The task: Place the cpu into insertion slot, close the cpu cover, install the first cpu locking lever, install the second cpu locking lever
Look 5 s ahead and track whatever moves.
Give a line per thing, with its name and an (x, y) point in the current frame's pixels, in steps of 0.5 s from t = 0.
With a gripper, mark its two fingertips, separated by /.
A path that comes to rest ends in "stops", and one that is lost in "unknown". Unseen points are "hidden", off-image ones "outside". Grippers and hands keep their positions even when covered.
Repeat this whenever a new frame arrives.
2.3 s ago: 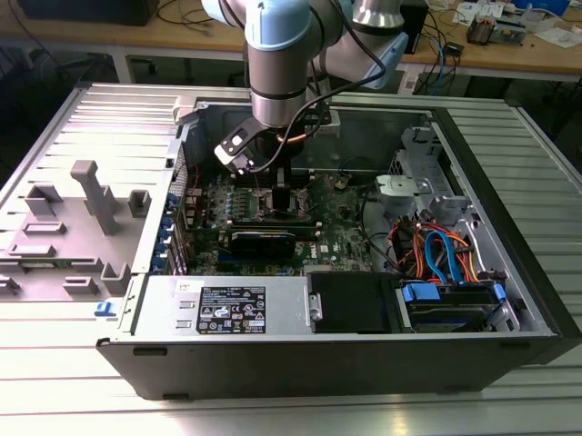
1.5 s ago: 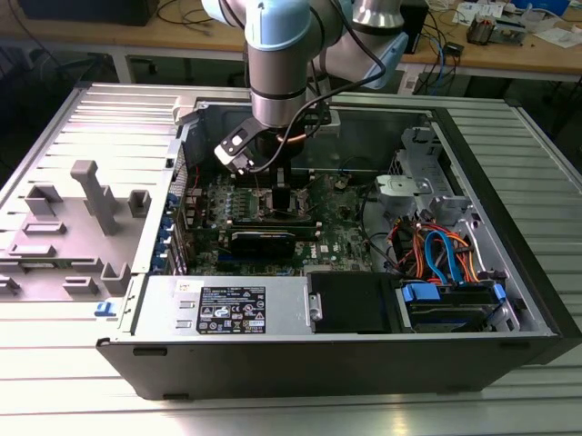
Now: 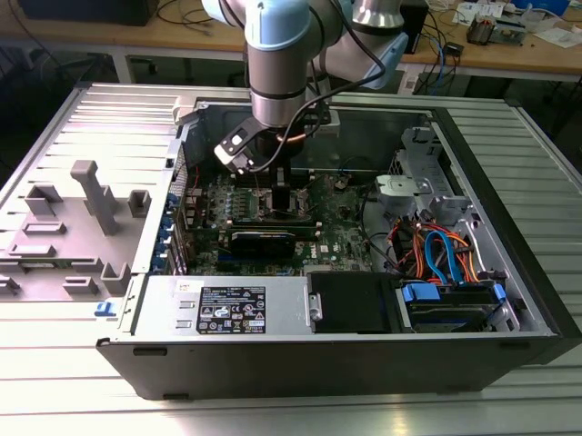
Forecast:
gripper: (281, 214)/(280, 192) (280, 214)/(279, 192) (279, 213)/(279, 191) (280, 213)/(279, 191) (281, 213)/(281, 191) (282, 212)/(281, 190) (282, 209)/(281, 187) (282, 208)/(282, 186) (282, 206)/(282, 189) (282, 203)/(282, 193) (282, 198)/(282, 198)

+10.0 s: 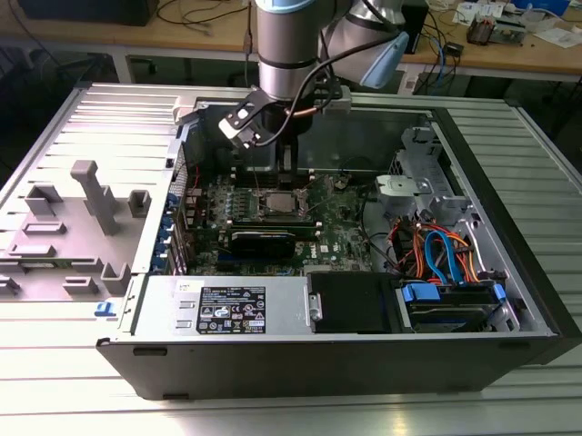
gripper: (286, 188)/(286, 188) (288, 184)/(288, 184) (297, 186)/(296, 186) (297, 178)/(297, 177) (305, 177)/(305, 176) (309, 177)/(309, 177) (313, 177)/(313, 177) (321, 177)/(321, 177) (327, 177)/(327, 177) (335, 177)/(335, 177) (340, 178)/(340, 178)

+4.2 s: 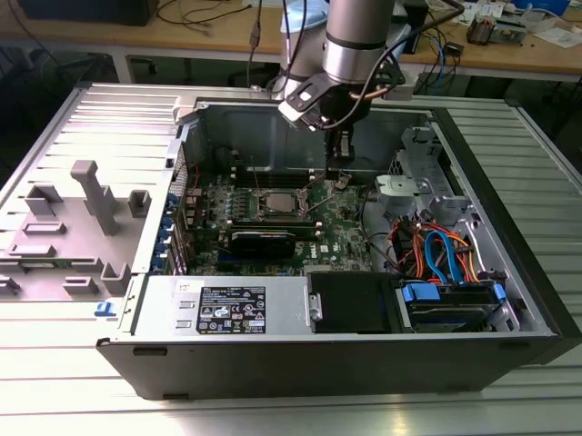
metal CPU cover: (316, 192) (316, 192) (316, 192) (316, 192) (316, 192) (316, 192) (315, 191) (314, 191) (312, 190) (310, 189) (305, 189)
metal CPU locking lever: (318, 203) (318, 203) (318, 203) (318, 203) (318, 203) (318, 203) (317, 203) (315, 202) (314, 201) (311, 200) (306, 198)
gripper: (330, 177)/(330, 177) (337, 178)/(337, 177) (342, 179)/(342, 179) (341, 183)/(341, 183) (339, 186)/(339, 186) (337, 186)/(337, 186) (336, 185)/(336, 185) (333, 185)/(333, 185) (330, 185)/(330, 185) (326, 185)/(326, 185) (318, 185)/(318, 184)

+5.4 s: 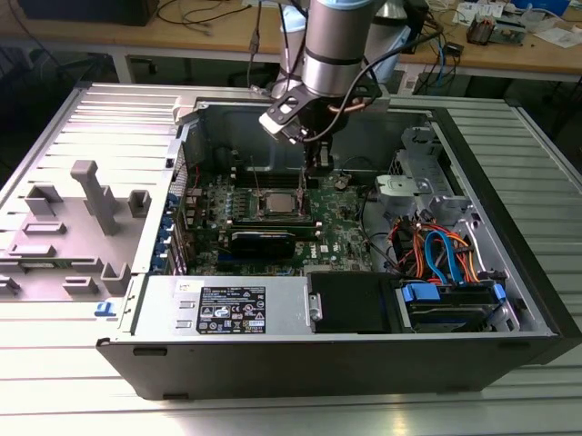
metal CPU cover: (301, 188) (281, 202) stops
metal CPU locking lever: (302, 196) (297, 193) (296, 193) (292, 195) (289, 197) (286, 199) (283, 201) (281, 204) stops
gripper: (311, 185)/(311, 185) (305, 185)/(304, 185) (303, 186)/(303, 185) (297, 188)/(297, 187) (284, 190)/(284, 190) (274, 192)/(274, 192) (268, 193)/(268, 193) (268, 197)/(268, 197) (267, 200)/(267, 200) (267, 198)/(267, 198) (272, 197)/(272, 196)

